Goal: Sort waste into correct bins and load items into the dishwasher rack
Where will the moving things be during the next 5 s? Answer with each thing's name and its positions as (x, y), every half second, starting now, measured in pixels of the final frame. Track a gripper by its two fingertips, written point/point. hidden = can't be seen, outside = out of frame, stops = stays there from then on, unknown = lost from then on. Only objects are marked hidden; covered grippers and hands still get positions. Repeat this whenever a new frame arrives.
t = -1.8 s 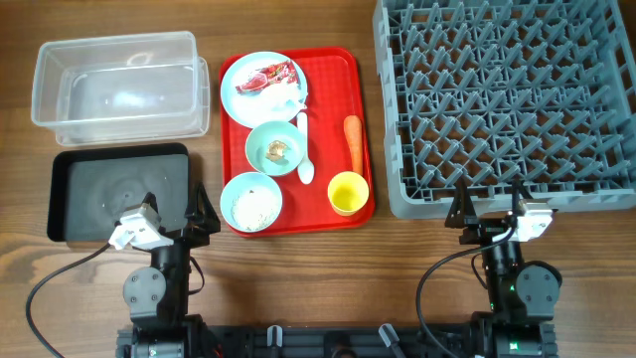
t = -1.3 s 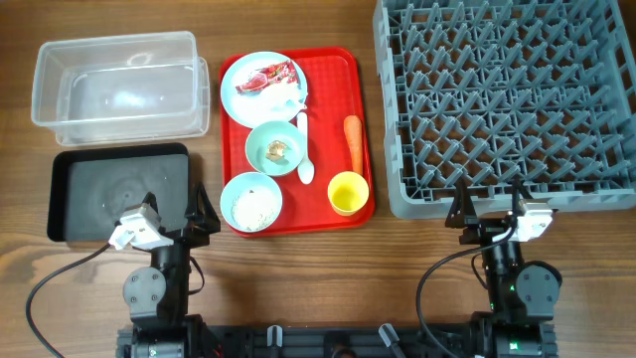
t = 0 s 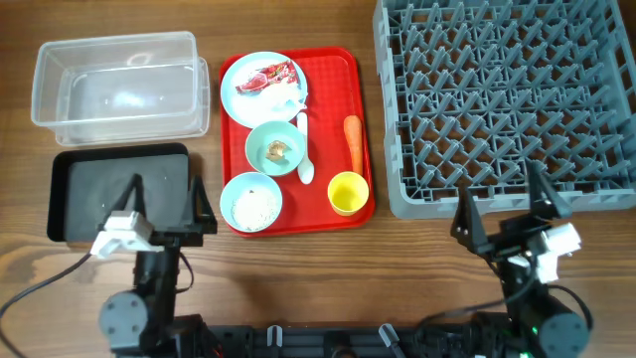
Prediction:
crumpled white napkin: (281, 96) (281, 96) (281, 96) (281, 96) (281, 96) (281, 94) (279, 88) (268, 62) hidden (135, 99) (127, 101)
robot's left gripper: (140, 174)/(195, 173) (145, 96)/(207, 108) (175, 40)/(229, 39) (239, 56)/(285, 62) (249, 75)/(289, 86) (259, 85)/(290, 96) (275, 89)/(276, 89) (263, 55)/(263, 55) (168, 62)/(169, 62) (126, 86)/(169, 64) (123, 80)/(129, 77)
robot's right gripper: (465, 187)/(532, 170) (467, 154)/(550, 119) (443, 69)/(501, 39) (433, 67)/(482, 54) (432, 74)/(480, 62) (432, 77)/(479, 66) stops

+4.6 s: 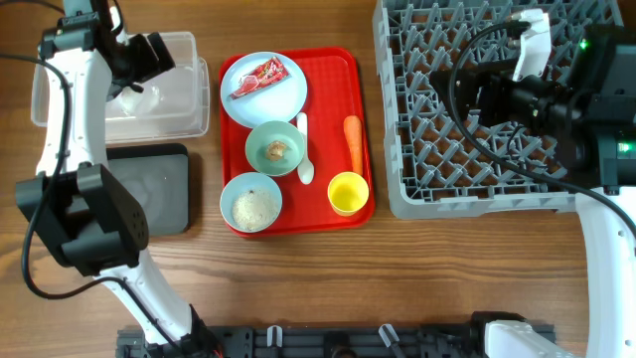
crumpled white napkin: (135, 99) (124, 101) (133, 102) (170, 82) (179, 94) stops
red wrapper: (260, 78) (260, 78) (260, 78) (260, 78) (260, 78) (260, 78) (261, 78) (263, 78) (243, 69) (162, 41) hidden
robot's left gripper: (127, 82)/(171, 61) (110, 84)/(138, 70) (122, 86)/(163, 64) (115, 94)/(148, 64) (184, 45)/(231, 35) (239, 64)/(282, 73) (244, 72)/(284, 83) (259, 84)/(272, 87) (261, 89)/(261, 89) (159, 47)/(160, 47) (137, 85)/(184, 73)

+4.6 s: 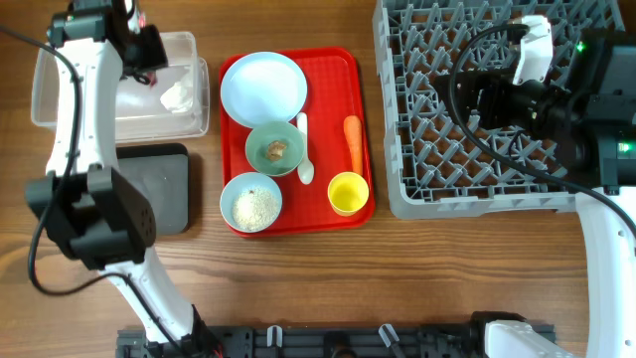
red wrapper: (145, 55) hidden (150, 94) stops
green bowl: (275, 148) (275, 148) (275, 148) (275, 148) (274, 148) (275, 140) (243, 137) (173, 157) (143, 154) (132, 156) (126, 159)
brown food scrap: (276, 150) (276, 150) (276, 150) (276, 150) (276, 150) hidden hidden (165, 164) hidden hidden (114, 195)
robot's left gripper: (138, 65)/(165, 58) (141, 84)/(188, 73) (246, 110)/(294, 109) (292, 144)/(325, 148) (301, 149)/(311, 150) (304, 149)/(304, 149) (295, 122)/(295, 122) (193, 135)/(193, 135) (137, 137)/(137, 137) (119, 143)/(119, 143) (101, 145)/(101, 145)

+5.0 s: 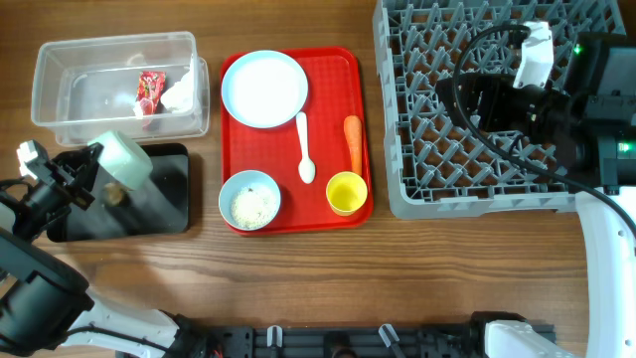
green bowl: (122, 159) (176, 154) (229, 148) (272, 145) (272, 148) (272, 148) (275, 147) (275, 147) (280, 146) stops
brown food scrap: (114, 195) (109, 202) (104, 210) (99, 216) stops
light blue bowl: (249, 200) (249, 200) (249, 200) (249, 200) (249, 201) (249, 201) (257, 201) (254, 202) (235, 171) (172, 162) (146, 163)
white rice: (253, 206) (253, 206) (253, 206) (253, 206) (253, 207) (253, 207) (260, 208) (257, 210) (238, 179) (170, 172) (144, 183)
robot's left gripper: (101, 146)/(101, 146) (135, 135)/(135, 135) (267, 107)/(267, 107) (296, 152)/(297, 152) (265, 125)/(312, 137) (260, 181)/(310, 183) (283, 199)/(301, 199) (286, 202)/(287, 202) (276, 162)/(276, 162) (185, 143)/(186, 143) (152, 156)/(152, 156)

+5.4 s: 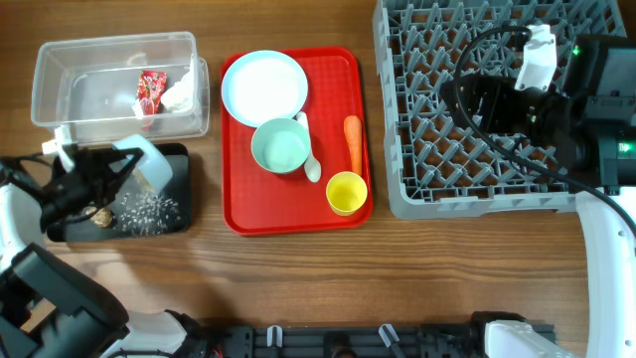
light blue bowl: (145, 163) (119, 159) (109, 154) (128, 148) (147, 141) (222, 157) (242, 191) (249, 201) stops
robot's left gripper: (140, 150)/(140, 150) (111, 149)/(111, 149) (97, 146)/(97, 146) (89, 148)/(89, 148) (98, 141)/(98, 141) (244, 154)/(244, 154) (279, 194)/(282, 194) (256, 180)/(303, 181) (163, 119)/(207, 91) (142, 128)/(179, 94) (145, 133)/(182, 99)
robot's right gripper: (443, 88)/(493, 88) (443, 87)/(493, 88) (443, 87)/(493, 88) (443, 86)/(493, 87) (444, 82)/(494, 83) (444, 83)/(494, 84) (444, 83)/(494, 84) (445, 56)/(493, 56) (335, 43)/(376, 44) (291, 119)/(318, 121) (304, 130)/(312, 131)

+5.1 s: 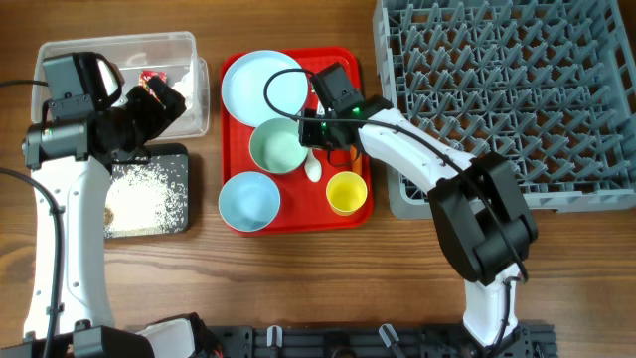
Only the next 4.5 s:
green bowl: (278, 145) (291, 120) hidden hidden (445, 18) (434, 20) (440, 13) stops
robot's right gripper: (307, 130)/(309, 131) (313, 114)/(313, 114) (444, 23)/(445, 23) outside outside outside outside outside outside outside

